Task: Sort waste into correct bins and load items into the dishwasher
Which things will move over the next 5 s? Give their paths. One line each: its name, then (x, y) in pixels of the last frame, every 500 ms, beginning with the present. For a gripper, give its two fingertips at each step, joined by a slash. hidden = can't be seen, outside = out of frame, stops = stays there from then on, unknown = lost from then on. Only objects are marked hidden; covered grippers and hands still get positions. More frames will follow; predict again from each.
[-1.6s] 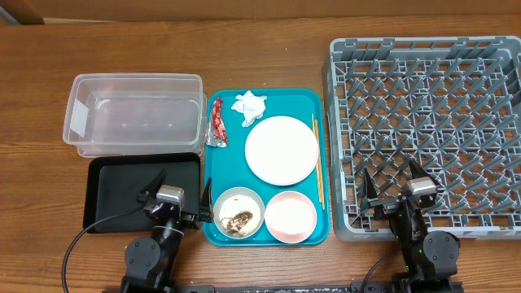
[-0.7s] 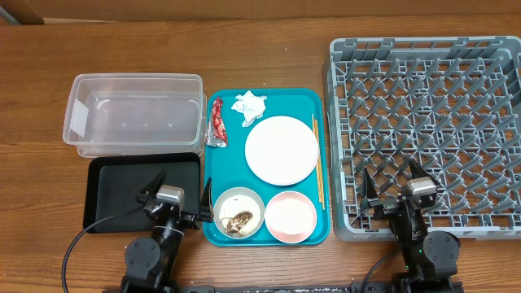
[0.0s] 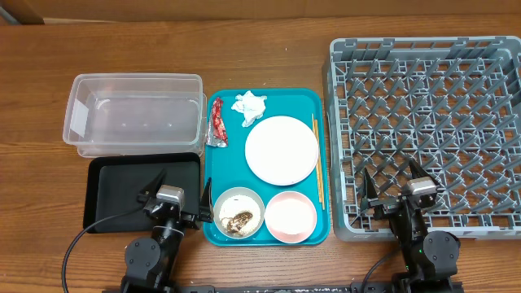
robot's left gripper: (168, 171)/(210, 179) (168, 171)/(210, 179) (168, 171)/(210, 179) (168, 171)/(210, 179) (168, 171)/(210, 179) (168, 171)/(210, 179) (167, 170)/(209, 178) (179, 165)/(220, 181) (177, 146)/(221, 161) (213, 133)/(249, 135) (254, 202)/(291, 219)
robot's right gripper: (366, 171)/(412, 163) (366, 171)/(412, 163) (366, 171)/(412, 163) (366, 171)/(412, 163) (366, 171)/(412, 163) (366, 171)/(412, 163) (366, 171)/(412, 163) (356, 176)/(398, 164) (367, 169)/(413, 160) (356, 141)/(399, 139) (369, 132)/(412, 144)

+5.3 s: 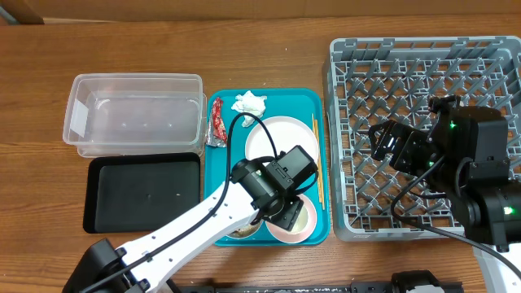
white cup: (289, 216) (288, 216) (280, 165) (280, 140) (276, 140) (276, 141) (297, 132) (388, 146) (370, 179) (365, 190) hidden
robot's left gripper: (264, 204)/(289, 215) (277, 209)/(277, 209) (268, 168)/(268, 168) (260, 134)/(260, 133) (261, 133)/(261, 133) (261, 132)/(261, 132) (258, 132)/(264, 131) (213, 141)/(246, 136) (124, 142)/(176, 129) (122, 147)/(173, 134) (121, 148)/(173, 134)
robot's right gripper: (370, 135)/(413, 148) (370, 137)/(413, 151) (370, 138)/(409, 151) (323, 134)/(345, 121) (284, 151)/(291, 131) (275, 160)/(285, 135) (287, 151)/(304, 135) (378, 164)/(409, 170) (362, 179)/(391, 189) (350, 173)/(388, 183) (293, 192)/(323, 183)

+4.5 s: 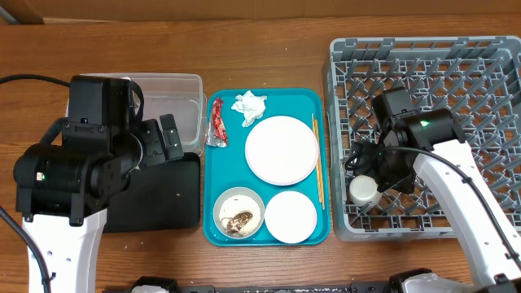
pink bowl: (291, 217) (291, 217) (291, 217) (291, 217) (291, 210) (316, 173) (423, 121) hidden (491, 104) (486, 103) (483, 104)
robot's right gripper: (350, 173)/(388, 183) (293, 192)/(323, 183) (288, 195)/(313, 186) (294, 203)/(311, 193) (310, 206)/(312, 205) (336, 159)/(337, 159) (438, 112)/(438, 113) (514, 135)/(514, 135) (505, 129)/(505, 129) (494, 129)/(494, 129) (503, 122)/(503, 122)

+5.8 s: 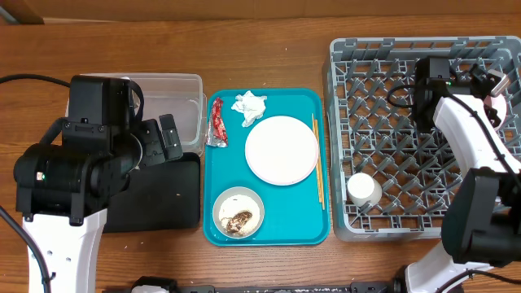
pink bowl: (487, 108) (475, 107) (446, 111) (440, 114) (440, 114) (440, 114) (440, 114) (440, 114) (440, 114) hidden hidden
pale pink plate: (282, 151) (282, 151) (282, 151) (282, 151) (282, 151) (275, 152) (269, 154) (286, 131) (352, 76) (442, 59) (427, 75)
robot's right gripper: (504, 129)/(504, 129) (486, 124)/(489, 125) (432, 110)/(453, 116) (314, 129)/(335, 130) (287, 158)/(303, 167) (288, 174)/(302, 186) (293, 181)/(293, 181) (301, 148)/(301, 148) (399, 97)/(400, 97) (478, 99)/(478, 99) (458, 102)/(458, 102)

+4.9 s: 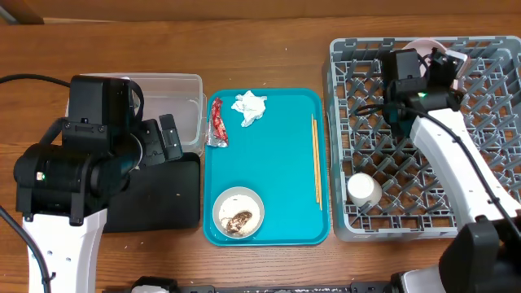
pale pink plate: (427, 75) (427, 78) (428, 81) (428, 84) (427, 90) stops
robot's right gripper: (458, 103)/(459, 103) (467, 83)/(467, 83) (470, 87)/(471, 87) (446, 84)/(474, 90) (405, 82)/(435, 86) (289, 142)/(307, 141) (300, 154)/(315, 154) (304, 155)/(315, 155) (310, 158)/(322, 156) (308, 155)/(316, 153) (305, 159)/(311, 158)

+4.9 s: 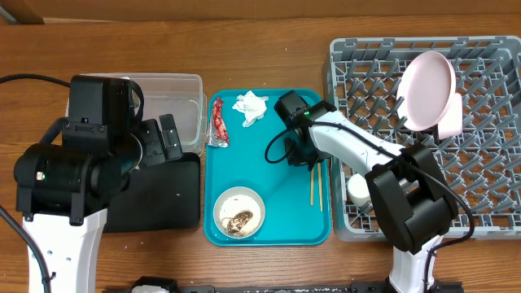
wooden chopstick: (313, 160) (315, 160) (316, 160) (313, 161) (307, 161) (302, 161) (303, 162) (305, 152) (313, 101) (336, 110) (346, 114)
robot's right gripper: (304, 159)/(311, 157) (307, 160)/(315, 158) (308, 157)/(318, 155) (310, 159)/(320, 156) (301, 164)/(311, 161) (300, 161)/(311, 157) (302, 163)/(308, 161) (306, 166)/(307, 166) (332, 99)/(332, 99) (360, 100)/(363, 100) (326, 118)/(343, 115)

